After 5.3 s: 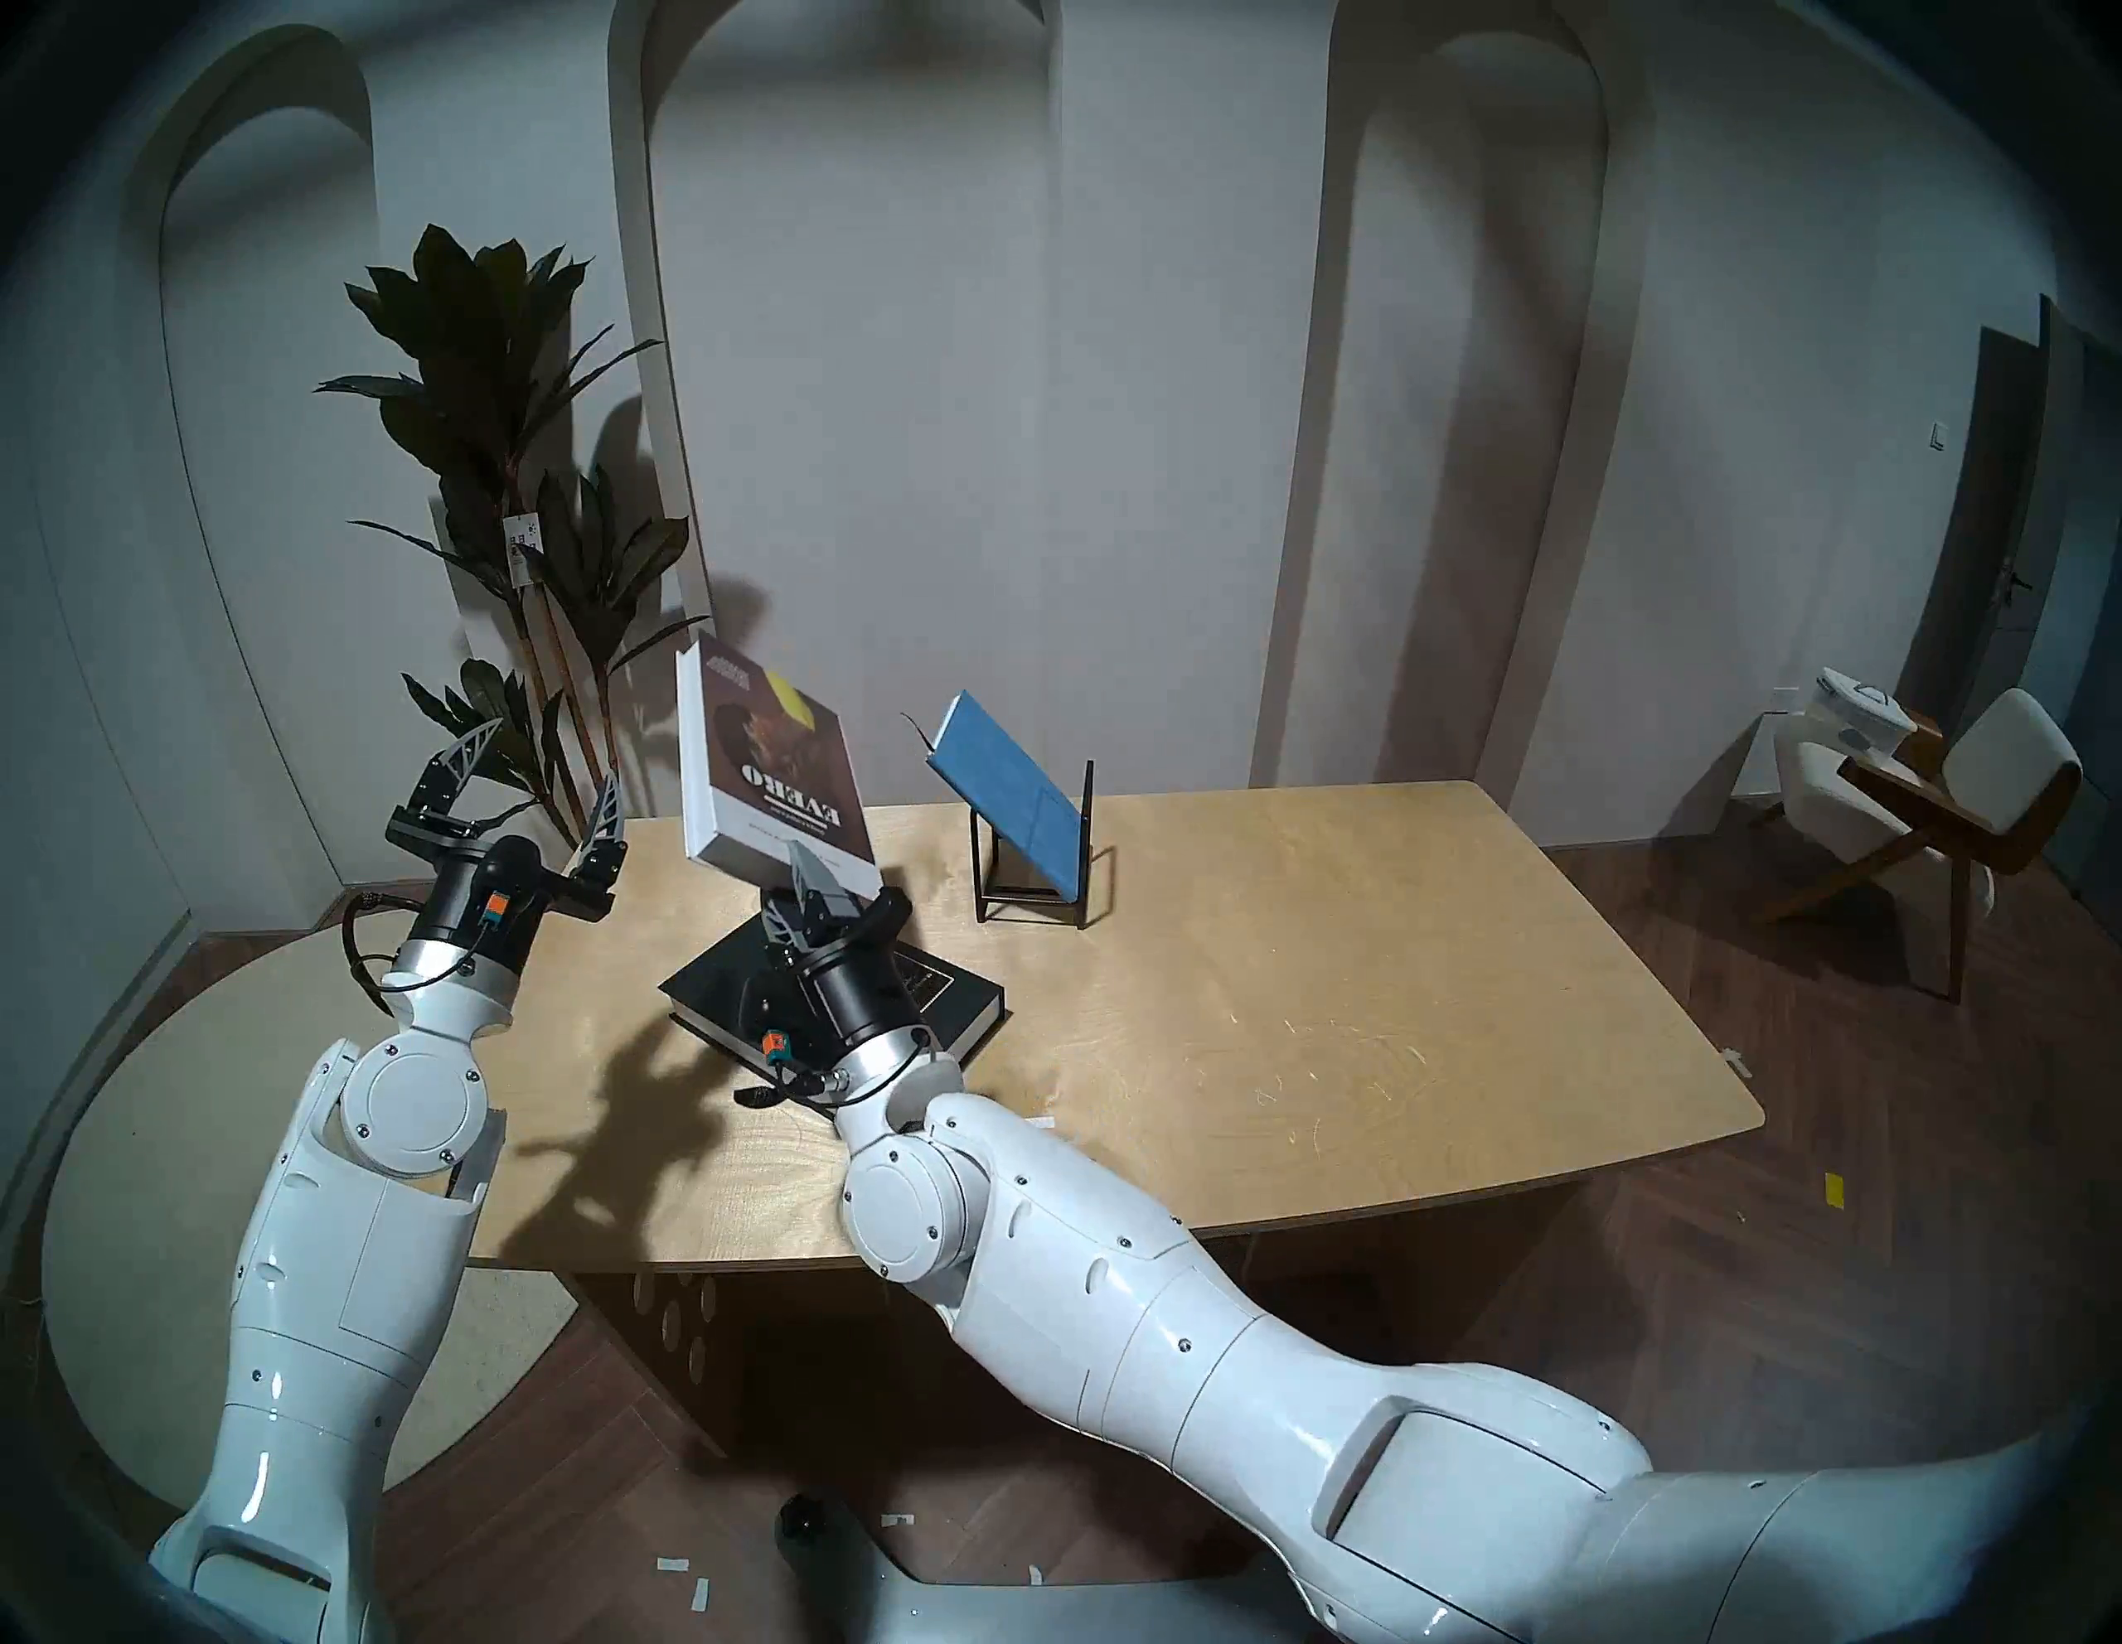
brown and white book: (776, 776) (810, 953) (840, 980) (858, 1009) (853, 1003) (846, 994) (839, 985) (857, 975) stops
robot's right gripper: (771, 854)/(757, 870) (814, 1024)/(807, 1041) (871, 1034)/(866, 1053) (920, 998)/(901, 1086) (977, 987)/(954, 1085) (926, 1016)/(895, 1110) (941, 999)/(883, 1062) (937, 916)/(865, 966) (1044, 705)/(961, 743) (1353, 672)/(1262, 700) (1500, 794)/(1413, 832)

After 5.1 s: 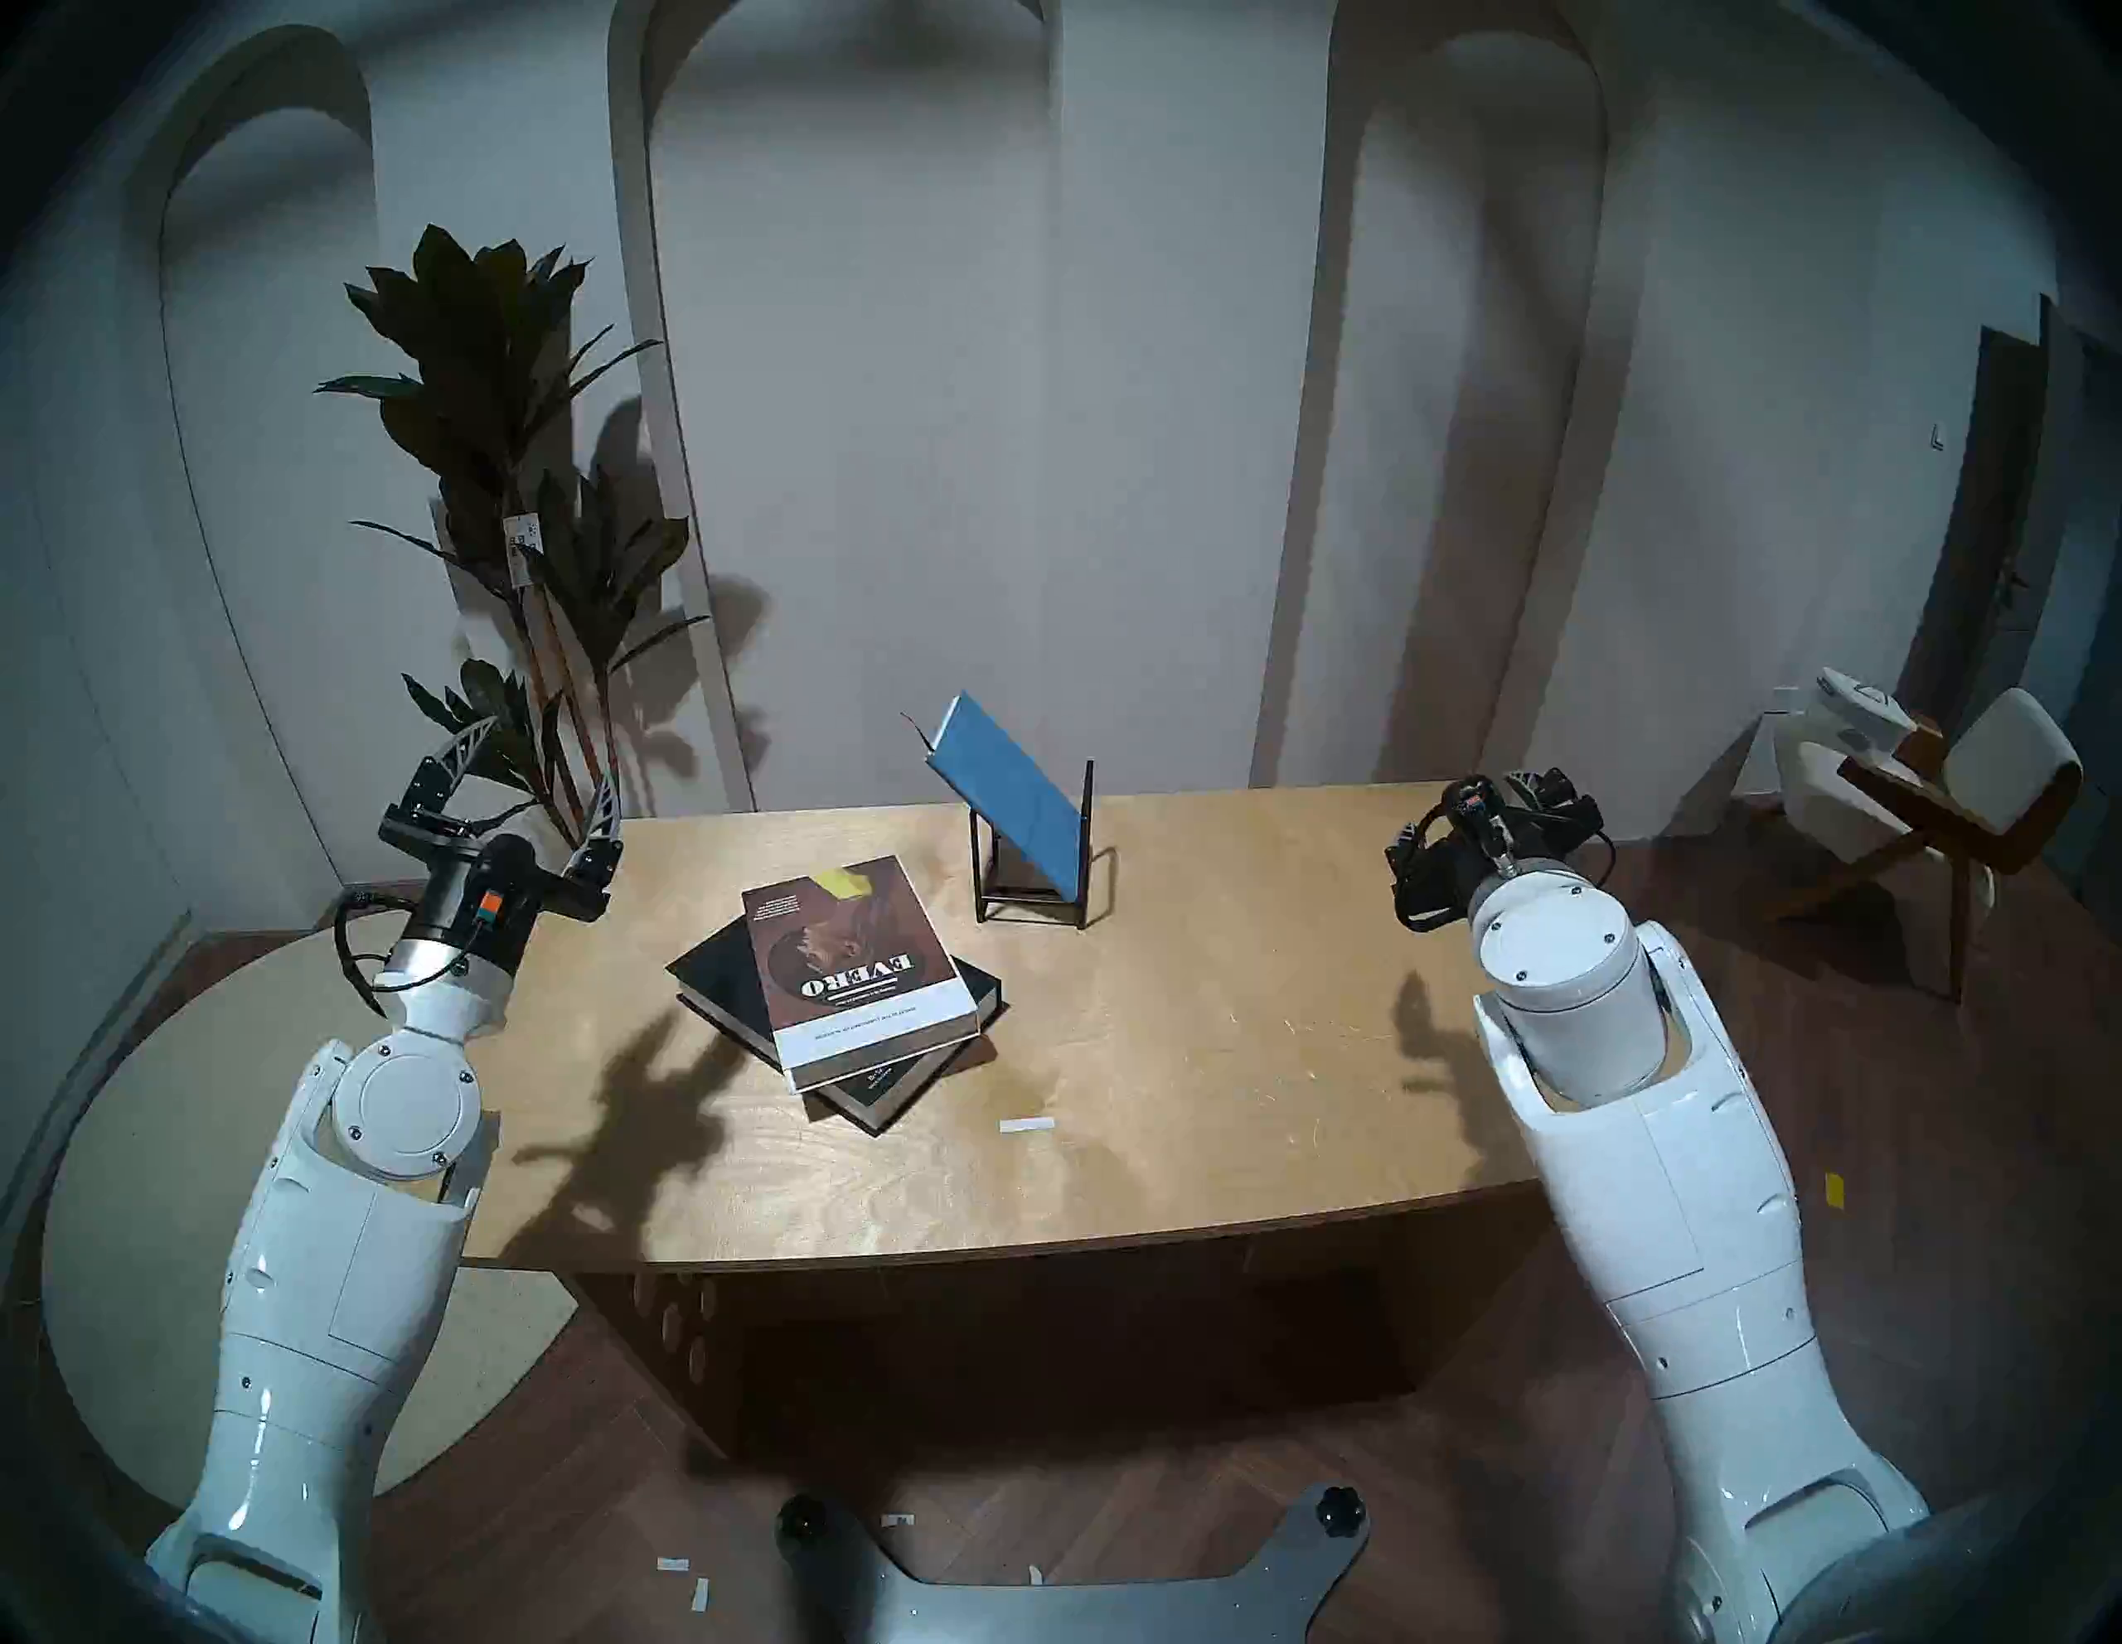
robot's left gripper: (481, 726)/(587, 776) (481, 725)/(587, 775) (488, 737)/(591, 788) (501, 706)/(598, 770) (559, 621)/(642, 708) (824, 737)/(855, 822) (973, 807)/(954, 868) (990, 815)/(942, 854) (1031, 830)/(966, 853) (1022, 812)/(955, 833) (1049, 817)/(981, 834)
robot's right gripper: (1490, 775)/(1402, 818) (1487, 746)/(1396, 796) (1492, 740)/(1397, 775) (1464, 729)/(1367, 749) (1447, 765)/(1354, 775) (1521, 755)/(1430, 759) (1530, 751)/(1440, 754) (1518, 768)/(1431, 770) stops

